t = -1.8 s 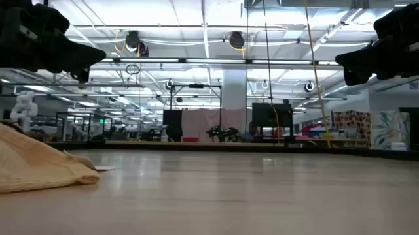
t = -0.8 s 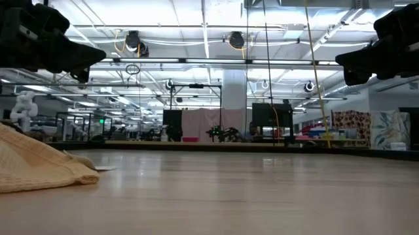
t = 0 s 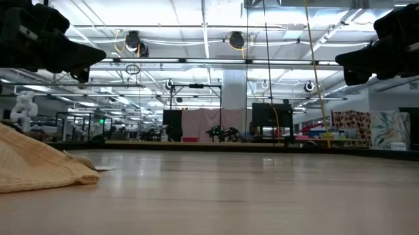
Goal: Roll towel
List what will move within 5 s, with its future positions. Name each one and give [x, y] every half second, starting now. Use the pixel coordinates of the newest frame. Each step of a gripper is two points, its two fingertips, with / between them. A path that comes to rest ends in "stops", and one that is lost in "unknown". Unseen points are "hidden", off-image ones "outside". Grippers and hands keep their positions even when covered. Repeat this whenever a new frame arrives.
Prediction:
robot's left gripper: [103, 57]/[101, 56] [103, 57]/[101, 55] [103, 57]/[101, 56] [103, 57]/[101, 55] [103, 57]/[101, 55] [107, 54]/[106, 52] [129, 9]/[128, 7] outside [95, 95]/[87, 83] [58, 139]/[32, 136] [37, 159]/[25, 160]
robot's right gripper: [337, 59]/[337, 59] [337, 59]/[337, 59] [337, 59]/[337, 59] [337, 59]/[337, 59] [337, 58]/[337, 58] [337, 58]/[337, 58] [337, 60]/[337, 60] [337, 62]/[337, 62] [335, 71]/[335, 71] stops

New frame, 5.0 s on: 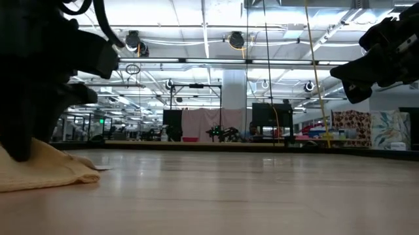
orange waffle-weave towel: [37, 166] [72, 141] [107, 124] [134, 119] [144, 116] [145, 115] [145, 115] [160, 117] [169, 118] [177, 122] [190, 130]
robot's left gripper: [37, 159]/[25, 160] [112, 139]/[112, 139] [201, 72]/[201, 72] [211, 67]/[211, 67] [220, 54]/[220, 54] [219, 55]/[219, 55] [220, 53]/[220, 53] [196, 68]/[201, 60] [139, 100]/[142, 96] [126, 106]/[126, 106] [164, 11]/[164, 10]
robot's right gripper: [332, 73]/[332, 73] [331, 56]/[331, 56] [329, 65]/[329, 65] [322, 71]/[316, 80] [307, 65]/[300, 78] [264, 66]/[260, 76] [246, 60]/[246, 61] [261, 45]/[261, 45] [270, 32]/[270, 32] [272, 37]/[272, 37] outside

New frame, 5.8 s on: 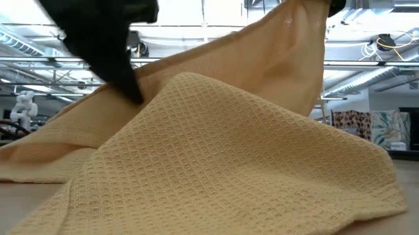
orange waffle-weave towel: [211, 142] [211, 144] [211, 144] [210, 144] [209, 144] [203, 134] [186, 108] [212, 109] [240, 129] [223, 132] [217, 136]
robot's left gripper: [140, 106]/[140, 104] [126, 101]/[127, 99] [128, 96]/[128, 95] [135, 77]/[136, 74] [136, 77]/[136, 76] outside outside outside outside [156, 38]/[156, 38] [179, 56]/[179, 56]
robot's right gripper: outside [299, 6]/[298, 6] [296, 12]/[296, 12] [296, 12]/[296, 12] [297, 13]/[297, 13] [291, 24]/[291, 24] outside outside outside [282, 48]/[282, 48] [288, 74]/[288, 74]

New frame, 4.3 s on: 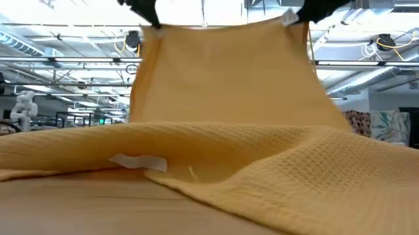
orange waffle-weave towel: [229, 134] [216, 132] [219, 141] [224, 149] [228, 157] [212, 148] [191, 134] [199, 145] [219, 164] stops
robot's left gripper: [157, 28]/[157, 28] [168, 39]/[168, 39] [170, 78]/[171, 79] [141, 101]/[145, 102] [95, 127]/[98, 123] [60, 165]/[60, 166] [77, 41]/[77, 40] [99, 33]/[91, 19] [137, 76]/[138, 77] [164, 100]/[167, 105] [139, 145]/[143, 148]
robot's right gripper: [286, 25]/[286, 25] [285, 63]/[285, 63] [289, 88]/[289, 88] [284, 99]/[284, 99] [283, 101]/[283, 101] [281, 102]/[281, 102] [285, 106]/[285, 106] [288, 110]/[288, 110] [288, 113]/[288, 113] [286, 114]/[286, 114] [291, 117]/[291, 117]

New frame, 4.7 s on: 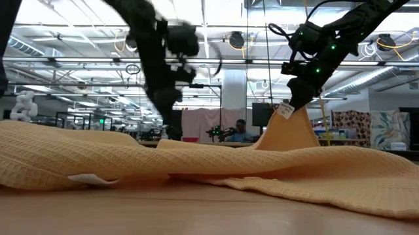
orange waffle-weave towel: [219, 164] [214, 166] [208, 167] [206, 167] [205, 167] [201, 165] [200, 165] [199, 165] [194, 165] stops
robot's left gripper: [164, 121]/[167, 125] [125, 150]/[128, 154] [125, 134]/[129, 138] [93, 127]/[92, 128] [83, 156]/[78, 159] [60, 139]/[50, 141] [66, 150]/[57, 151] [65, 154]/[57, 156] [20, 151]/[12, 155] [65, 115]/[58, 112] [143, 94]/[130, 86]

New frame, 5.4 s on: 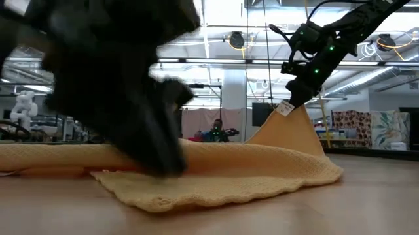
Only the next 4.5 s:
orange waffle-weave towel: [191, 166] [225, 165] [236, 164] [232, 164] [230, 164] [232, 164] stops
robot's left gripper: [180, 177]/[165, 180] [345, 111]/[353, 109] [290, 87]/[288, 80] [348, 194]/[354, 203] outside [249, 94]/[247, 95] [163, 131]/[162, 134] [158, 141]/[156, 146] [155, 144]/[154, 147] [155, 149]/[155, 149]
robot's right gripper: [286, 112]/[286, 112] [279, 105]/[279, 105] [276, 104]/[276, 104] [277, 104]/[277, 104] [278, 107]/[278, 107] [274, 105]/[274, 105] [288, 105]/[288, 105] stops

